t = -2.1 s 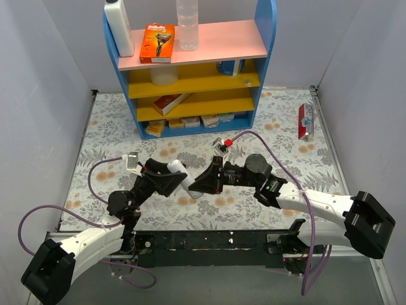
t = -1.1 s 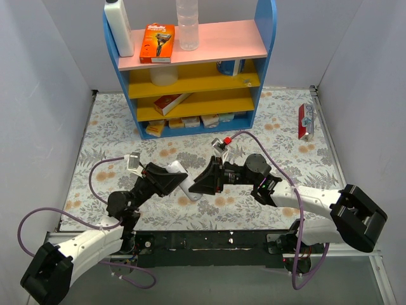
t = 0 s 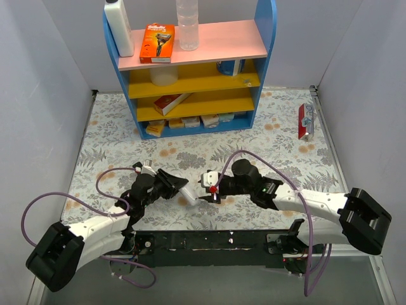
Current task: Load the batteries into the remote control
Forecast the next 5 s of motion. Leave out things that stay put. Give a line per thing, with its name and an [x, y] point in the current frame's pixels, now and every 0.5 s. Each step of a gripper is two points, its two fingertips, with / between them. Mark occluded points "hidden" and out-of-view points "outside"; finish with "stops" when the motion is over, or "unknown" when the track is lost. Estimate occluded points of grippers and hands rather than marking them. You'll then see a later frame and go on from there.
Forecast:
white battery cover: [191, 197] [192, 199] [191, 199] [191, 199] [191, 197] hidden hidden hidden hidden [213, 184] [213, 184]
robot's left gripper: [185, 183]/[187, 180] [185, 184]/[187, 181] [186, 184]/[188, 181] [186, 185]/[188, 182] [186, 182]/[188, 180] [183, 183]/[186, 180] [180, 180]/[182, 177] [177, 177]/[179, 174] [177, 171]/[179, 169] [185, 176]/[187, 175] [187, 179]/[189, 178]
robot's right gripper: [198, 197]/[198, 182] [198, 200]/[197, 192] [196, 201]/[195, 195] [195, 200]/[194, 196] [196, 195]/[196, 195] [196, 190]/[196, 190] [196, 190]/[196, 190] [201, 192]/[201, 192] [217, 169]/[221, 165] [244, 163]/[248, 161] [245, 166]/[249, 164]

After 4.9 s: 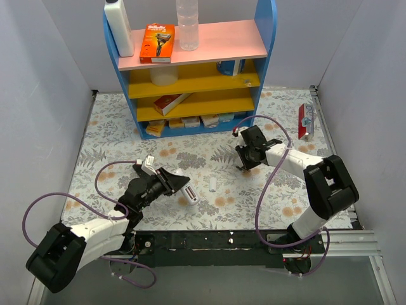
white remote control: [187, 187] [187, 187] [187, 186] [187, 185] [187, 185] [187, 185] [187, 184] [188, 179] [189, 176] [190, 177] [191, 182]
small black battery: [246, 169] [246, 169] hidden hidden hidden hidden hidden hidden [201, 175] [195, 181] hidden
robot's left gripper: [187, 178]/[189, 178] [188, 179]/[190, 178] [188, 177]/[189, 176] [187, 176]/[189, 176] [187, 176]/[189, 175] [187, 176]/[189, 175] [188, 175]/[189, 174] [189, 170]/[190, 169] [188, 166]/[189, 165] [190, 168]/[191, 167] [192, 178]/[193, 177]
robot's right gripper: [245, 166]/[249, 164] [247, 167]/[249, 166] [249, 166]/[249, 166] [233, 175]/[233, 175] [233, 175]/[238, 172] [250, 170]/[255, 169] [251, 168]/[251, 168] [233, 164]/[233, 164] [203, 179]/[203, 179] [201, 184]/[201, 184] [202, 186]/[202, 186]

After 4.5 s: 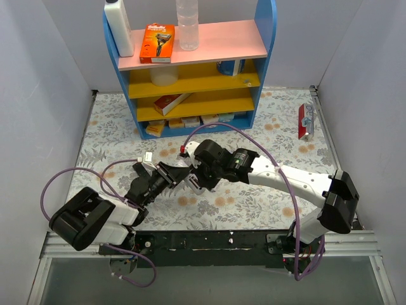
white remote control: [190, 177] [191, 182] [192, 187] [191, 181] [190, 180] [190, 180] [190, 180] [189, 179] [188, 177] [188, 175] [188, 174]
robot's left gripper: [190, 169]/[191, 167] [192, 179]/[193, 177] [192, 179]/[193, 178] [191, 173]/[193, 172] [191, 172]/[192, 171] [190, 173]/[191, 172] [189, 172]/[190, 170] [189, 171]/[190, 169] [188, 169]/[189, 167] [188, 166]/[188, 164] [188, 165]/[188, 164]
robot's right gripper: [201, 184]/[201, 184] [202, 186]/[202, 186] [201, 190]/[201, 190] [199, 193]/[199, 193] [197, 191]/[197, 191] [195, 191]/[195, 191] [194, 191]/[195, 190] [192, 192]/[194, 189] [190, 192]/[195, 186] [188, 191]/[195, 180] [188, 188]/[195, 176]

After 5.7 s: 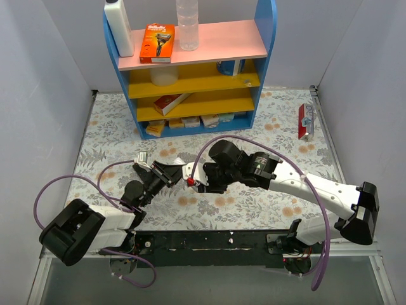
robot's left gripper: [189, 166]/[189, 164] [189, 165]/[189, 164] [189, 166]/[189, 165] [189, 166]/[189, 165] [188, 167]/[189, 166] [185, 165]/[186, 164] [178, 163]/[179, 162] stops
robot's right gripper: [202, 191]/[201, 182] [198, 189]/[196, 183] [196, 189]/[195, 186] [194, 186]/[194, 185] [193, 186]/[193, 184] [190, 185]/[190, 183] [205, 171]/[210, 158] [237, 163]/[248, 157] [238, 170]/[249, 166] [233, 173]/[242, 170] [228, 179]/[236, 176]

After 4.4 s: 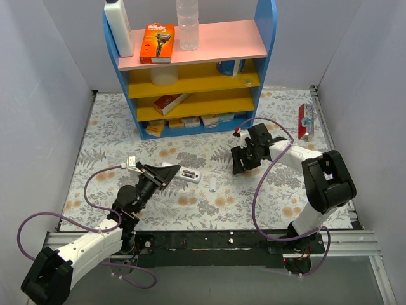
robot's right gripper: [233, 173]/[243, 169] [229, 178]/[237, 175] [224, 178]/[232, 175] [227, 174]/[236, 169] [230, 180]/[239, 176] [224, 176]/[233, 172] [219, 171]/[227, 167] [226, 164]/[232, 159] [231, 168]/[234, 164] [234, 166]/[234, 166] [225, 162]/[225, 162]

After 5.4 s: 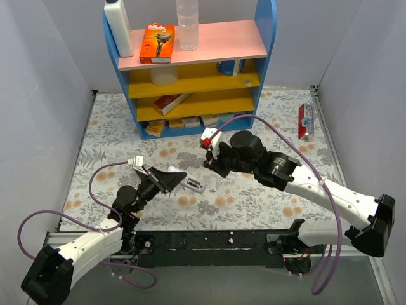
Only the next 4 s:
robot's right gripper: [204, 163]/[204, 163] [193, 179]/[193, 179] [190, 178]/[190, 178] [191, 178]/[191, 178] [191, 180]/[192, 179] [189, 184]/[192, 177] [188, 177]/[192, 170] [187, 177]/[189, 173] [187, 177]/[189, 173]

